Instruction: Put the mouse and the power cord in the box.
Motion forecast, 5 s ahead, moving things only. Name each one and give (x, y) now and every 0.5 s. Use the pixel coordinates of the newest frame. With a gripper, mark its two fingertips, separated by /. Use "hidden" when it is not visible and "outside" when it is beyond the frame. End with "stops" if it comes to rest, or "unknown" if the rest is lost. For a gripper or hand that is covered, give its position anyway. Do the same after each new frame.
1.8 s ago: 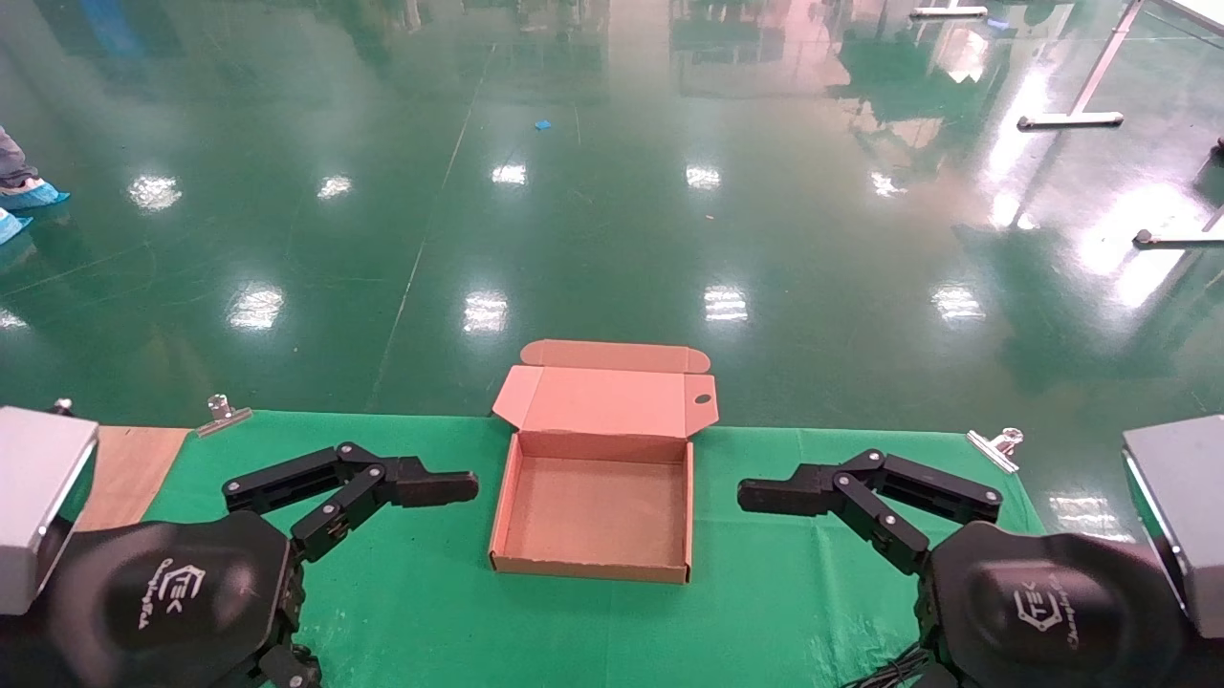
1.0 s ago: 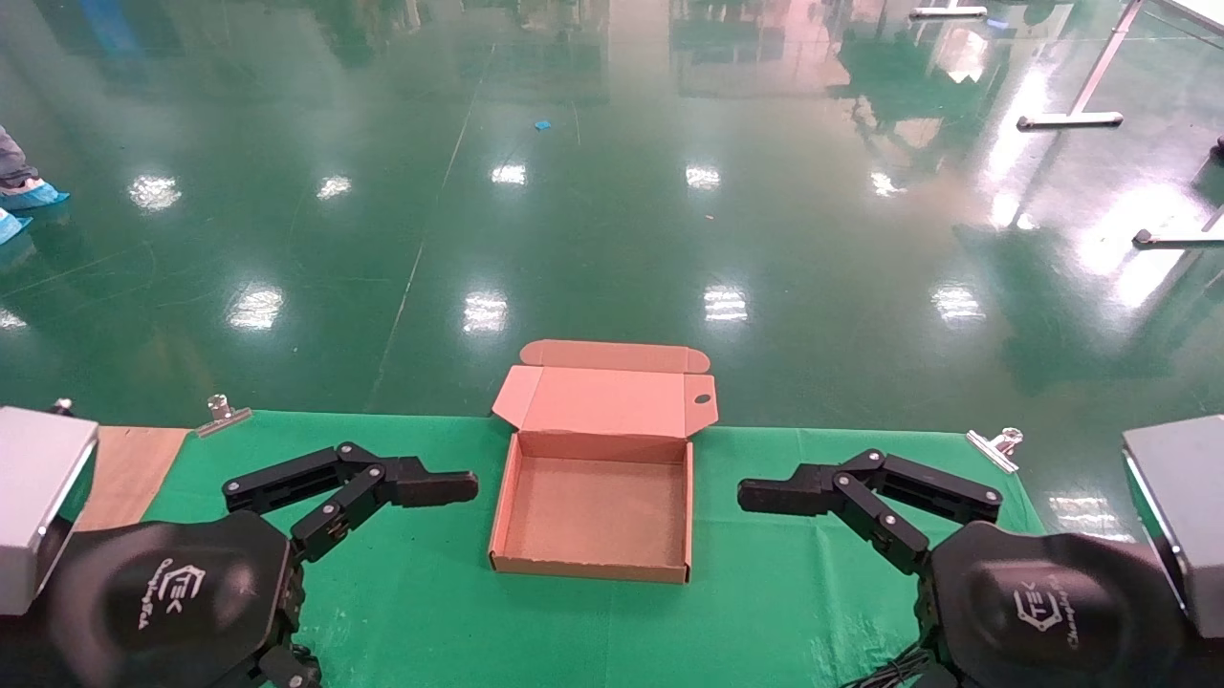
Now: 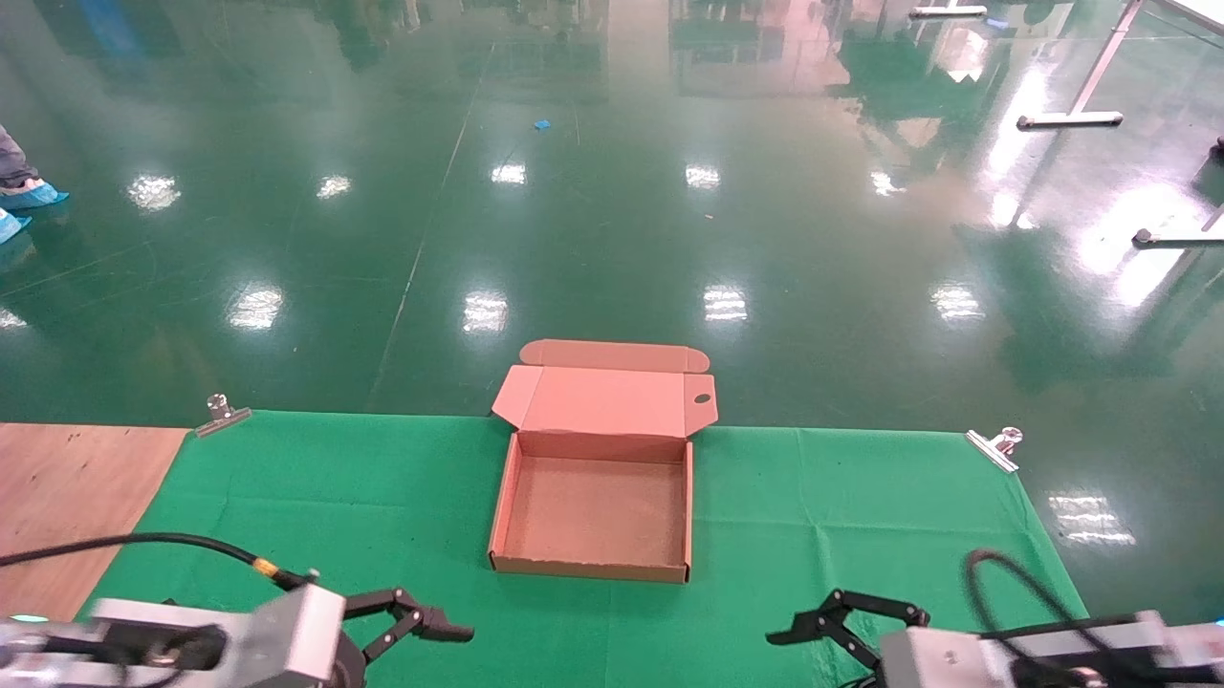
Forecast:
black bundled power cord: hidden hidden (245, 654) (245, 654) (245, 654) (245, 654) (246, 649) (250, 641) (268, 612) (333, 501) (435, 324)
black wired mouse: hidden hidden (1044, 680) (1044, 680) (1044, 680) (1044, 680) (1044, 680) (1037, 680) (983, 658) (866, 570) (733, 430)
robot's left gripper: outside/(458, 631) outside/(369, 628) (247, 682)/(274, 600) (240, 654)/(263, 578) (230, 657)/(250, 580) (221, 664)/(240, 591) (228, 660)/(242, 609) (236, 646)/(242, 625) (261, 634)/(266, 619) (332, 499)/(336, 484) (434, 325)/(435, 311)
robot's right gripper: outside/(781, 665) outside/(865, 628) outside/(872, 624) outside/(872, 639) outside/(870, 644) outside/(865, 653) outside/(865, 669) outside/(867, 684) (868, 633)/(865, 627) (824, 495)/(822, 490) (702, 347)/(701, 342)

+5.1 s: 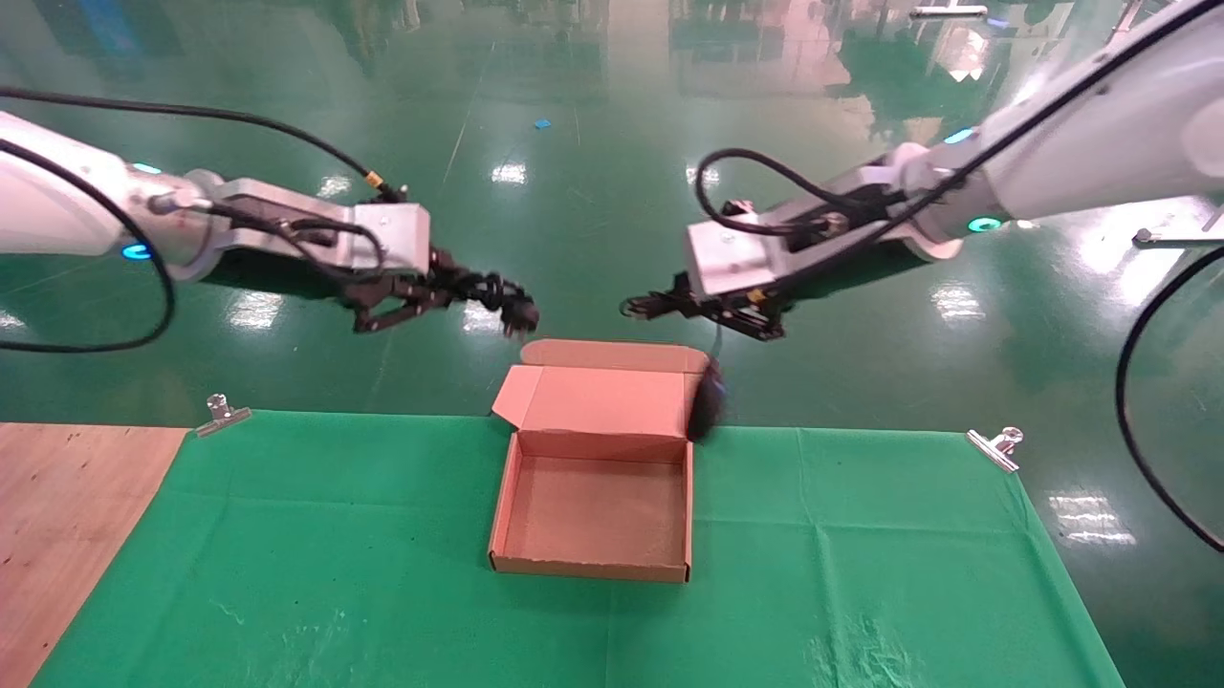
black bundled power cord: (455, 289) (484, 292) (612, 359) (607, 415) (602, 470) (607, 492) stops
black wired mouse: (706, 401) (713, 409) (687, 424) (719, 456) (751, 489) (736, 480) (705, 477) (671, 468) (611, 484) (576, 513) (591, 514)
robot's left gripper: (445, 309)/(446, 295) (486, 304)/(487, 290) (589, 366)/(589, 354) (602, 453)/(602, 442) (596, 486)/(597, 475) (601, 490)/(602, 476) (584, 485)/(584, 455) (513, 471)/(500, 418) (418, 476)/(391, 409) (397, 493)/(367, 425) (403, 492)/(372, 424)
robot's right gripper: (684, 335)/(683, 329) (658, 331)/(657, 325) (685, 367)/(684, 361) (699, 396)/(697, 390) (703, 413)/(702, 407) (704, 419)/(703, 413) (689, 409)/(688, 404) (641, 389)/(640, 384) (560, 401)/(559, 396) (572, 461)/(571, 456) (607, 487)/(607, 482)

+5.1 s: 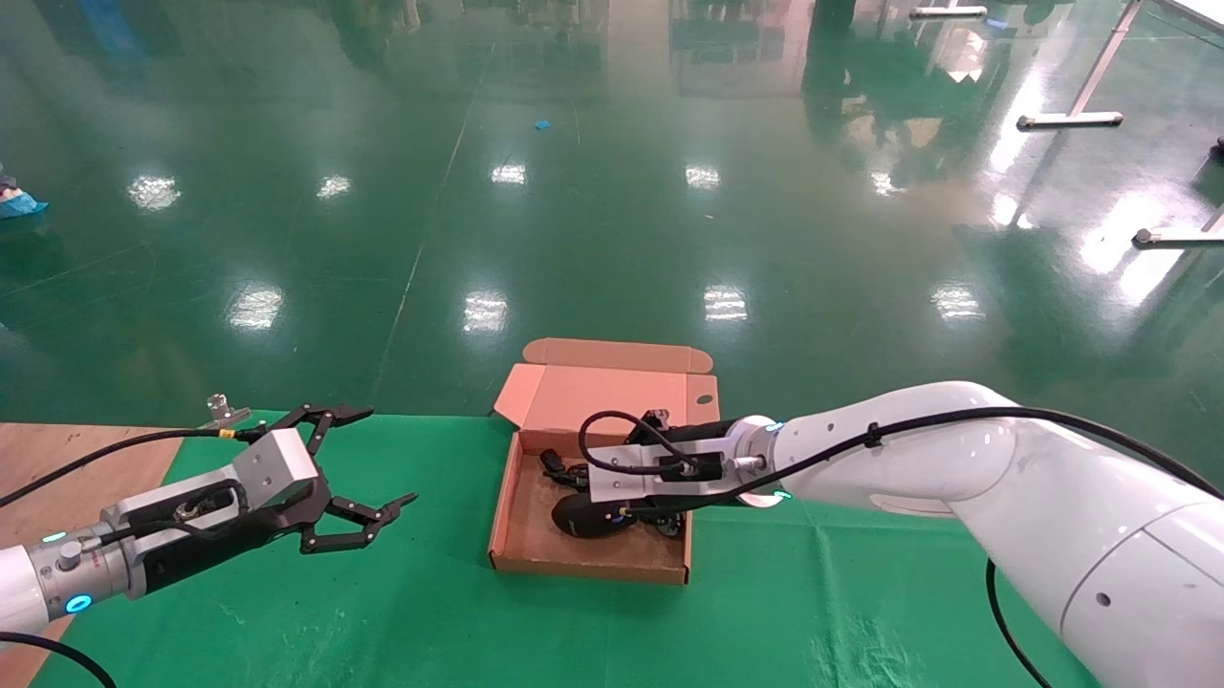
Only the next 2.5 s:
robot's left gripper: (403, 492)/(372, 424) (405, 491)/(374, 423) (430, 470)/(394, 400) (452, 457)/(415, 377) (461, 489)/(433, 386) (458, 606)/(451, 459)
robot's right gripper: (608, 488)/(607, 482) (607, 494)/(605, 472) (589, 541)/(594, 487) (582, 568)/(603, 486) (617, 579)/(644, 479) (701, 653)/(714, 508)

